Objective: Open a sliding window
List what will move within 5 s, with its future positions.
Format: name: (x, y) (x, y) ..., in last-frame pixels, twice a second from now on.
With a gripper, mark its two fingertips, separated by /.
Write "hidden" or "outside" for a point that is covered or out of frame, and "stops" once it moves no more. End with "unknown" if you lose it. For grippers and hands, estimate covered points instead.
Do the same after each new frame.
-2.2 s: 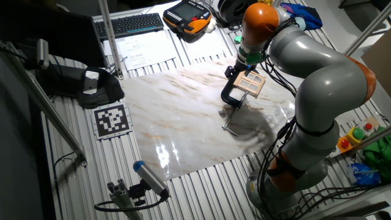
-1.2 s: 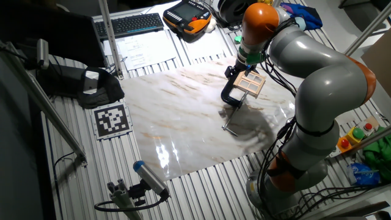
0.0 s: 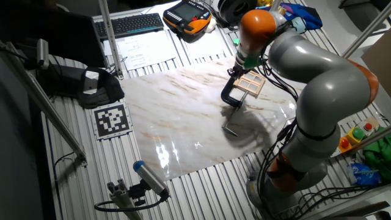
gripper: (235, 79)/(238, 78) (239, 78)/(239, 78) (243, 78)/(243, 78) (246, 80)/(246, 80) (249, 82)/(249, 82) (252, 84)/(252, 84) (255, 85)/(255, 85) stops

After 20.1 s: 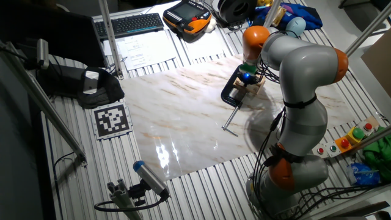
gripper: (245, 85)/(245, 85) (245, 85)/(245, 85) (249, 83)/(249, 83) (253, 86)/(253, 86) (255, 87)/(255, 87) (255, 88)/(255, 88) (254, 88)/(254, 88) (253, 88)/(253, 88) (252, 87)/(252, 87) stops

